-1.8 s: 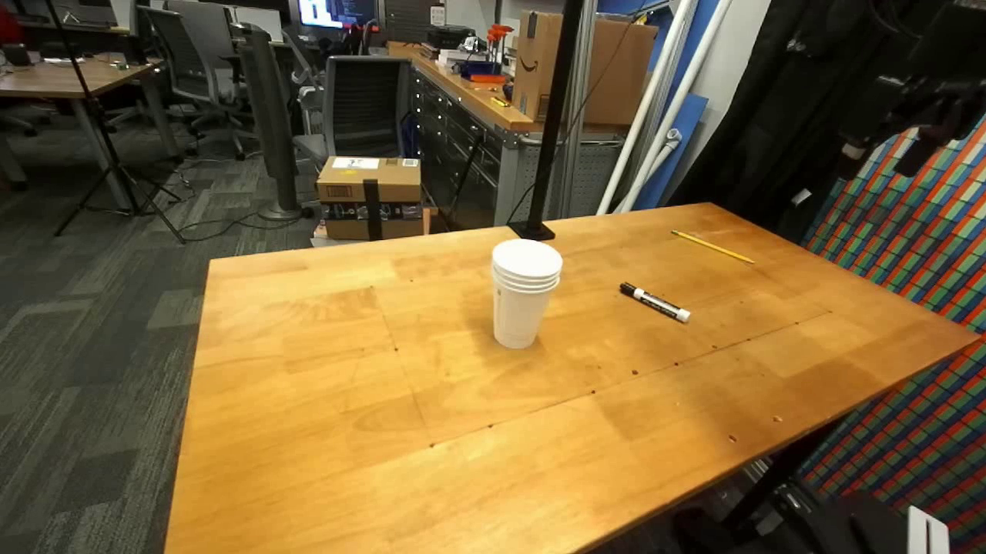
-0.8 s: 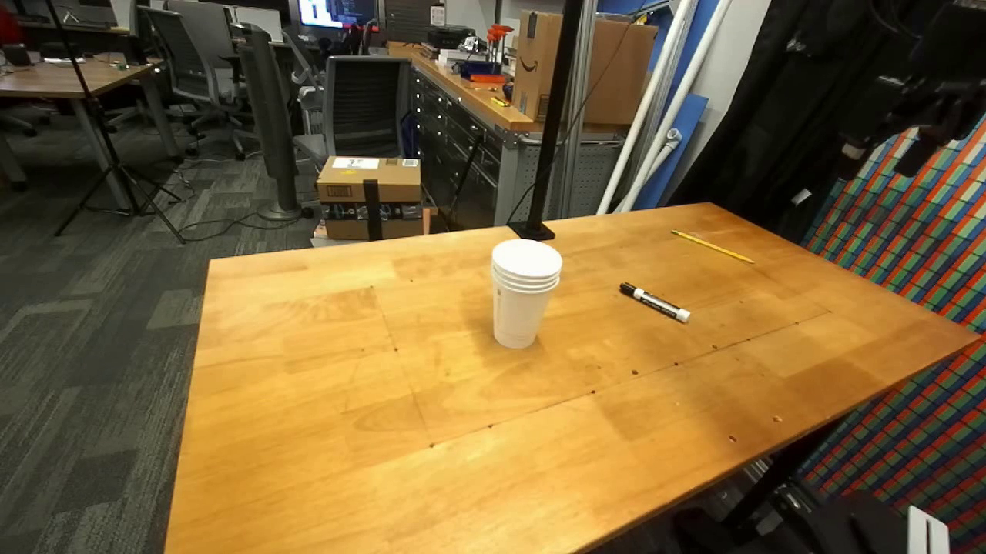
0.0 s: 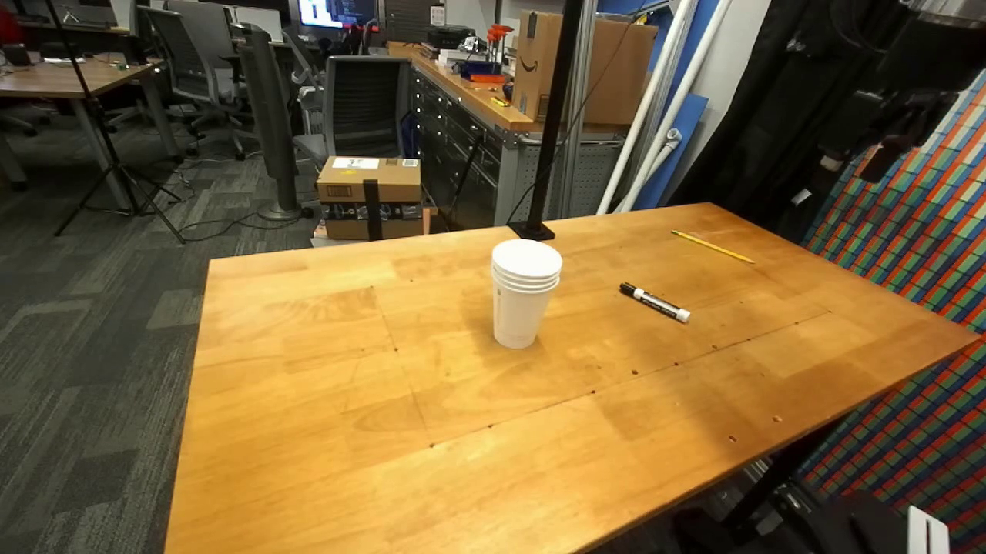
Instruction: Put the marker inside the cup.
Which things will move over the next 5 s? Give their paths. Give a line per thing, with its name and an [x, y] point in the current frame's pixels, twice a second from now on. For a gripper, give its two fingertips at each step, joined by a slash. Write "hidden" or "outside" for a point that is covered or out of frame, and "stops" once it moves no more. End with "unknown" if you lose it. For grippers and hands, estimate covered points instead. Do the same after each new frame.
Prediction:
gripper: [870, 180]/[825, 189] [821, 180]/[791, 193] [759, 185]/[737, 200] [708, 207]/[690, 223] [679, 232]/[664, 251] [686, 256]/[676, 277] [685, 274]/[677, 296] [672, 281]/[664, 303] [671, 284]/[666, 307] [659, 291]/[655, 316] [655, 300]/[654, 314]

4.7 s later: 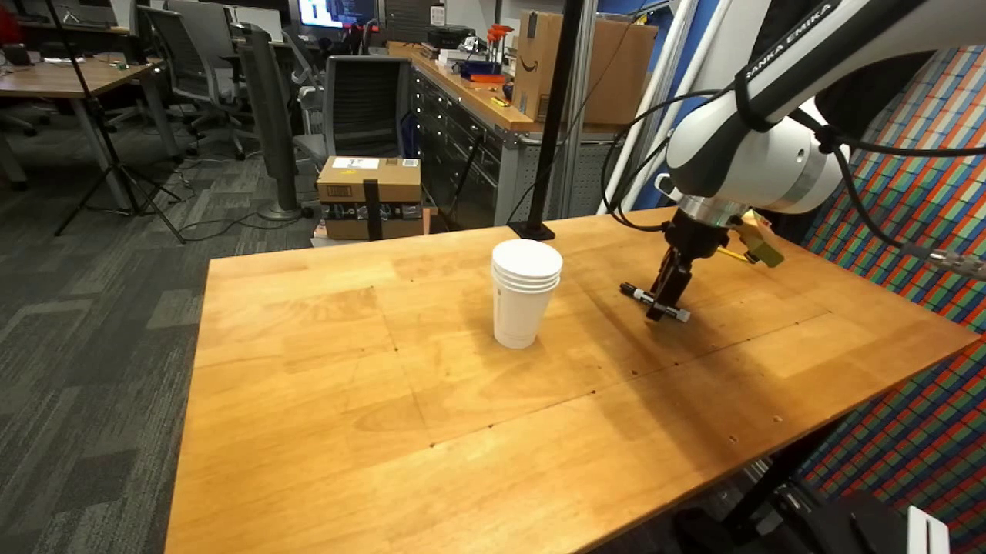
black and white marker: [655, 302] [675, 300] [695, 298] [716, 294] [748, 245] [734, 199] [650, 164] [568, 141] [534, 122] [509, 131] [498, 157]
gripper: [657, 294]/[654, 318] [656, 302]/[655, 310] [664, 306]/[664, 310] [717, 298]/[717, 302] [766, 250]/[766, 254] [744, 200]/[744, 205] [654, 168]/[653, 172] [551, 142]/[549, 144] [516, 115]/[514, 113] [509, 143]/[508, 140] [493, 172]/[492, 169]

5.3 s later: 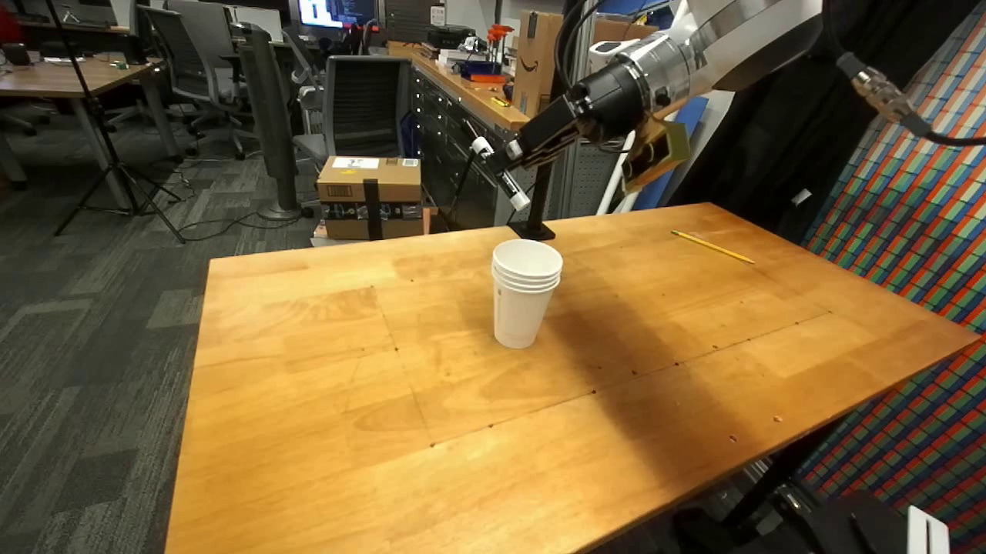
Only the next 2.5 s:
black and white marker: [495, 165] [493, 172] [494, 179] [513, 235] [525, 283] [518, 280]
gripper: [492, 176]/[492, 174] [489, 184]/[490, 182] [488, 188]/[490, 186] [491, 194]/[502, 187] [500, 190]/[525, 177] [520, 177]/[543, 164]

